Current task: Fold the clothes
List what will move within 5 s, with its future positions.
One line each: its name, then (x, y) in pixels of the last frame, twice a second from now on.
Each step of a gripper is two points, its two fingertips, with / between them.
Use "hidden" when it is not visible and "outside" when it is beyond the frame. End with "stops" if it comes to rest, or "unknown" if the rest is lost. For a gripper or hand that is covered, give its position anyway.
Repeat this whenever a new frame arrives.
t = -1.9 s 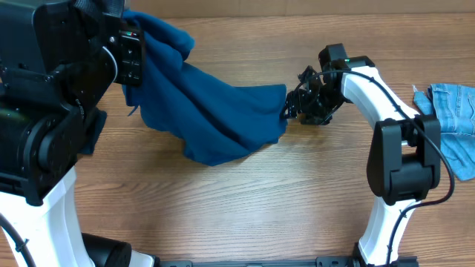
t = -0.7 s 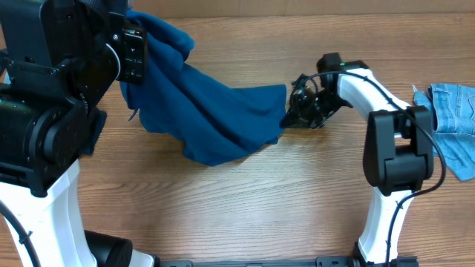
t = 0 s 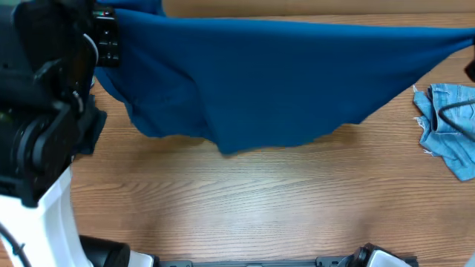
blue shirt: (249, 76) (226, 111) (257, 116) (281, 121) (273, 125) (273, 125) (273, 125) (273, 125) (274, 125) (275, 127) (277, 129)
robot's left gripper: (84, 4)/(86, 4) (2, 55)/(2, 55) (24, 68)/(28, 68) outside (146, 36)/(160, 37) (130, 66)/(142, 69) (77, 89)/(92, 90) (179, 138)/(179, 138) (192, 164)/(193, 164) (177, 180)/(177, 180) (192, 154)/(192, 154)
robot's right gripper: outside outside outside (412, 20)/(413, 21) (390, 56)/(412, 69) (403, 41)/(427, 50) (426, 66)/(458, 86) (366, 140)/(367, 141) (340, 168)/(340, 168) (334, 195)/(334, 195) (332, 165)/(332, 165)

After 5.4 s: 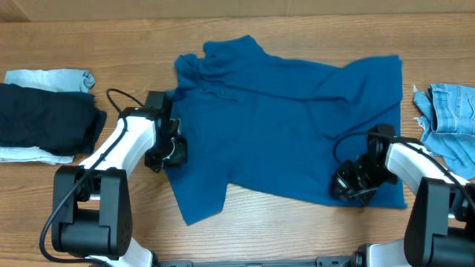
blue shirt: (279, 131) (279, 131) (279, 131) (276, 132) (276, 132) (270, 133) (238, 137) (232, 137) (232, 139) stops
robot's left gripper: (178, 165)/(178, 165) (165, 116)/(165, 116) (190, 119)/(190, 119) (127, 160)/(127, 160) (195, 82)/(195, 82) (179, 115)/(179, 115) (138, 103)/(138, 103) (220, 80)/(220, 80) (205, 82)/(205, 82) (197, 56)/(209, 56) (231, 84)/(231, 84)
robot's right gripper: (332, 196)/(332, 196) (343, 142)/(343, 142) (336, 143)/(336, 143) (334, 145)/(334, 145) (333, 146)/(333, 146) (332, 150)/(332, 150) (337, 155)/(337, 155) (325, 175)/(325, 175) (338, 208)/(338, 208) (335, 194)/(335, 194) (336, 151)/(336, 151)

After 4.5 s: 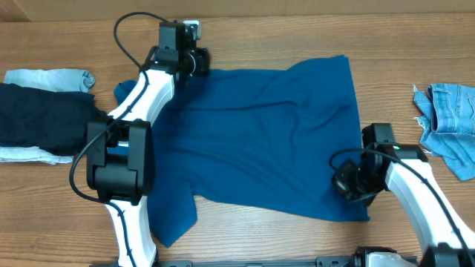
blue shirt: (234, 142) (234, 142) (242, 147) (249, 151) (249, 151) (252, 151) (254, 152) (254, 151) stops
robot's left gripper: (197, 56)/(209, 56) (231, 84)/(231, 84) (228, 82)/(228, 82) (205, 70)/(205, 70) (232, 63)/(232, 63) (231, 73)/(231, 73) (226, 59)/(226, 59) (251, 86)/(251, 86) (229, 68)/(229, 68) (208, 56)/(208, 56) (211, 78)/(211, 78)
robot's right gripper: (335, 194)/(335, 194) (336, 151)/(336, 151) (312, 156)/(312, 156) (347, 183)/(347, 183) (338, 105)/(342, 107) (352, 124)/(352, 124) (372, 119)/(378, 123) (350, 94)/(357, 98) (336, 122)/(341, 124) (349, 137)/(352, 138) (284, 120)/(296, 121)

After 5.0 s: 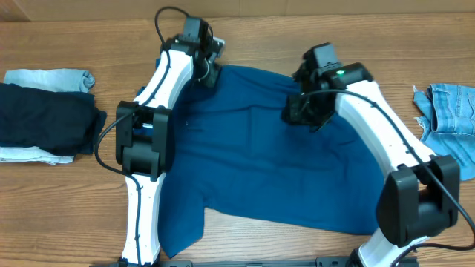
robot's left gripper: (211, 78)/(211, 78) (207, 52)/(207, 52) (166, 15)/(180, 18) (139, 18)/(161, 21) (82, 67)/(119, 67) (157, 105)/(177, 106) (122, 149)/(144, 149) (138, 215)/(163, 191) (135, 246)/(159, 211) (128, 246)/(155, 214) (147, 226)/(156, 217)
robot's right gripper: (284, 120)/(296, 121) (283, 144)/(295, 144) (280, 133)/(293, 133) (326, 76)/(351, 85) (334, 85)/(366, 100) (339, 88)/(367, 103) (366, 100)/(404, 121) (357, 114)/(395, 136) stops

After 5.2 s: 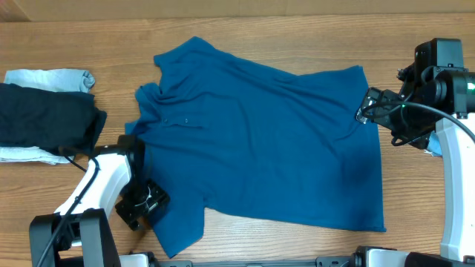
blue shirt: (251, 144) (251, 144) (255, 140) (259, 137) (262, 135) stops
robot's left gripper: (143, 228)/(162, 211) (155, 208)/(155, 207) (153, 232)/(173, 214) (164, 209)/(164, 209) (163, 141)/(166, 138) (169, 200)/(186, 183) (190, 180)/(190, 180) (174, 146)/(179, 142) (165, 179)/(186, 166) (172, 163)/(176, 161) (169, 163)/(176, 159)
robot's right gripper: (357, 115)/(395, 134) (357, 115)/(395, 134) (357, 115)/(396, 133) (357, 115)/(396, 134) (355, 115)/(394, 133) (344, 124)/(380, 142) stops

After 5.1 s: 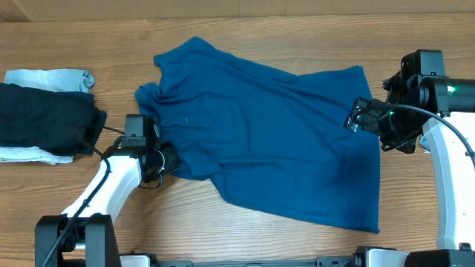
robot's left gripper: (170, 165)/(176, 161) (174, 163)/(174, 163) (160, 114)/(160, 114) (159, 123)/(165, 120) (192, 156)/(192, 156) (202, 134)/(203, 134) (199, 143)/(211, 142) (205, 149)/(205, 149) (199, 131)/(214, 132) (188, 148)/(201, 149) (169, 163)/(180, 160)

